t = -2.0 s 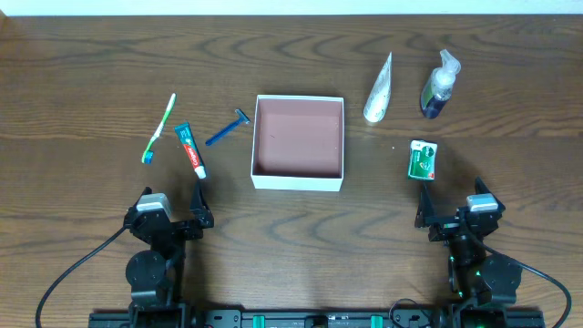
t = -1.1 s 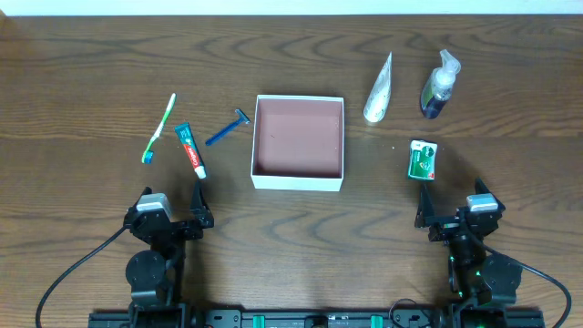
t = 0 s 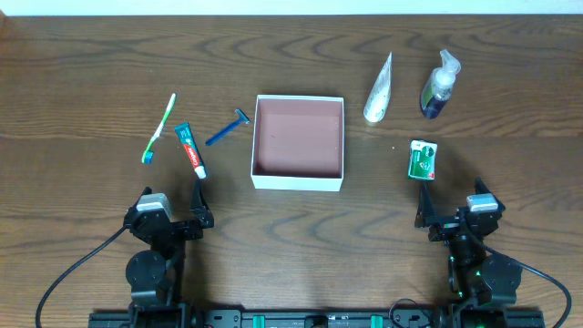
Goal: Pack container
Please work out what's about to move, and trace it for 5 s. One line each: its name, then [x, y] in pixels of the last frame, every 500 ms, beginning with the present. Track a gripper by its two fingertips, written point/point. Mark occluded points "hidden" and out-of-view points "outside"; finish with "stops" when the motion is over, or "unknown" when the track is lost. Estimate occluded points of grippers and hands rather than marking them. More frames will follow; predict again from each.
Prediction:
right gripper: [424, 182]/[478, 178] [424, 182]/[478, 178] [414, 168]/[471, 151] [396, 79]/[440, 50] [357, 62]/[405, 40] [336, 68]/[392, 56] [351, 68]/[405, 68] [367, 74]/[404, 79] [373, 78]/[396, 83] [376, 79]/[396, 83] [380, 78]/[400, 83]

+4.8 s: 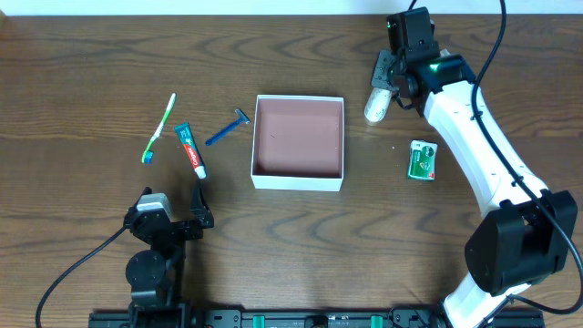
white cream tube: [382, 91] [385, 88] [356, 92] [311, 100] [279, 105] [272, 105] [272, 104] [271, 100] [271, 100] hidden hidden
right gripper: [378, 79]/[398, 84] [383, 77]/[402, 82] [354, 83]/[373, 87] [307, 93]/[327, 95] [273, 100]/[293, 101] [263, 103]/[283, 102] [262, 102]/[282, 102] [261, 100]/[281, 99] [260, 98]/[281, 97] [257, 106]/[283, 103] [255, 110]/[285, 107]

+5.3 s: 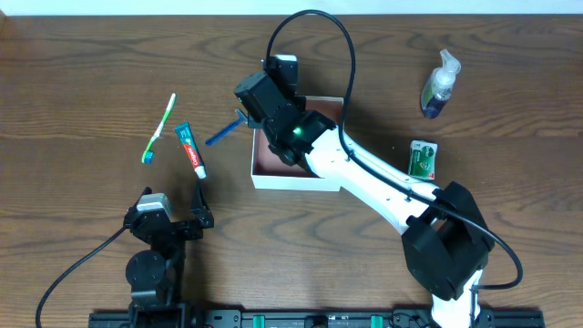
clear pump bottle with blue liquid: [439, 87] [439, 87] [439, 87] [439, 87] [439, 87] [439, 87] [439, 87] [439, 87] [439, 89] [438, 92] [373, 63]
right gripper: [255, 108]/[287, 108] [254, 107]/[288, 109] [244, 106]/[301, 110] [240, 94]/[310, 92] [396, 50]/[460, 60] [442, 62]/[499, 69] [446, 65]/[501, 68] [439, 70]/[474, 71] [437, 70]/[459, 72] [435, 69]/[456, 71] [376, 50]/[397, 52]

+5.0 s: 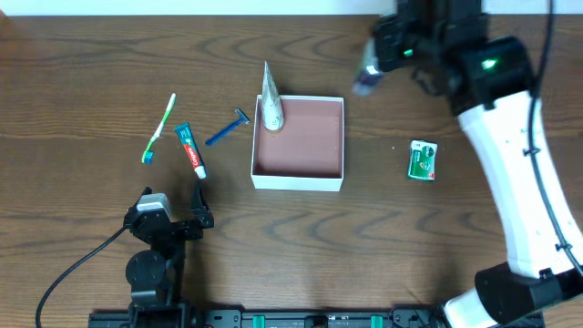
clear pump bottle with blue liquid: [373, 63] [309, 95] [301, 102] [294, 104] [292, 106] [291, 106] [291, 106] [291, 107] stops
white box with pink interior: [298, 142] [298, 142] [298, 142] [299, 142] [302, 138] [304, 135] stops
right gripper: [376, 50]/[397, 52] [300, 84]/[321, 77] [289, 92]/[311, 84] [281, 96]/[303, 87] [278, 98]/[300, 89] [278, 98]/[300, 89] [278, 98]/[300, 89] [277, 98]/[300, 89] [276, 98]/[302, 88] [274, 97]/[304, 86] [271, 96]/[306, 84]

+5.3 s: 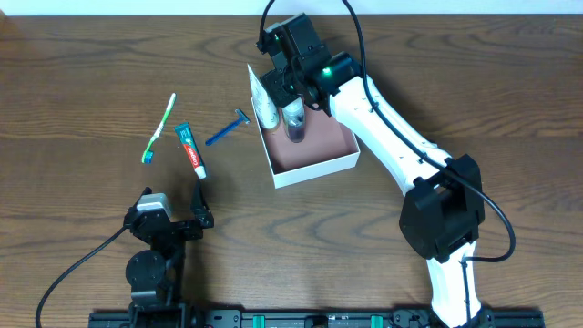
right gripper: [270, 96]/[308, 83] [279, 99]/[313, 87] [291, 94]/[337, 82] [331, 105]/[376, 97] [337, 128]/[383, 122] [342, 142]/[388, 138] [337, 150]/[383, 144] [331, 152]/[379, 145] [330, 151]/[380, 145] [346, 128]/[404, 127] [404, 111]/[471, 124]

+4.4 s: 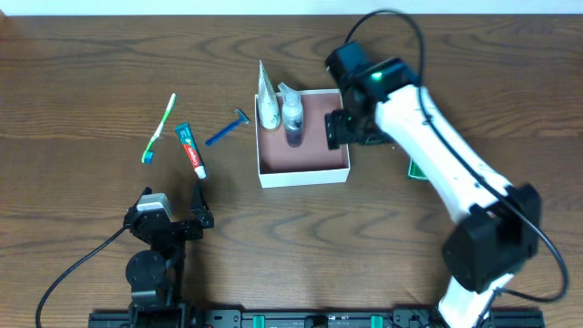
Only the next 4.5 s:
green soap packet: [422, 160] [422, 160] [422, 160] [422, 160] [422, 160] [422, 159] [422, 156] [423, 153] [422, 147] [421, 139]
right gripper: [332, 135]/[386, 130] [404, 102]/[473, 115] [401, 145]/[462, 161] [400, 149]/[455, 168] [406, 146]/[449, 177] [414, 140]/[442, 179] [422, 134]/[432, 176] [429, 129]/[424, 174] [432, 126]/[427, 168] [425, 120]/[433, 160]

